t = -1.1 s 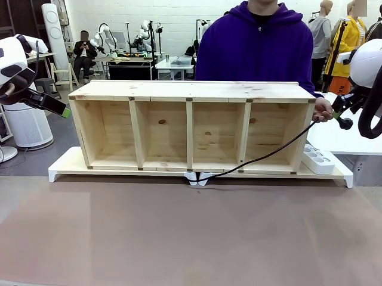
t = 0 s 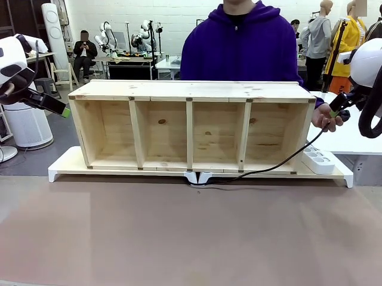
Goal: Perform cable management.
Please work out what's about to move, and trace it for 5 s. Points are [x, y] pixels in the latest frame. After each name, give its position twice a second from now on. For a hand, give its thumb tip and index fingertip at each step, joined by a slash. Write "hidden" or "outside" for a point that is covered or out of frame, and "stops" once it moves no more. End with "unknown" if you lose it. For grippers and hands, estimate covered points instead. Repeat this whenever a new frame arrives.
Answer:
black power cord with plug: [276, 167] [277, 162] [279, 173] [285, 182] [291, 201] [296, 210] [294, 203] [301, 209] stops
human hand: [338, 111]/[341, 124] [355, 111]/[349, 129] [352, 116]/[352, 133] [360, 115]/[360, 131] [357, 114]/[359, 126] [356, 111]/[359, 122] outside [317, 128]/[323, 134] [312, 146]/[317, 154] [310, 148]/[316, 155] [309, 149]/[317, 155]

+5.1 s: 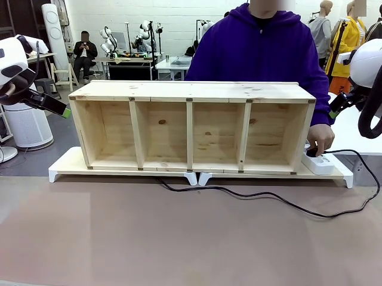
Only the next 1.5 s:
human hand: [309, 149]/[317, 155] [311, 150]/[325, 154] [313, 152]/[325, 157] outside

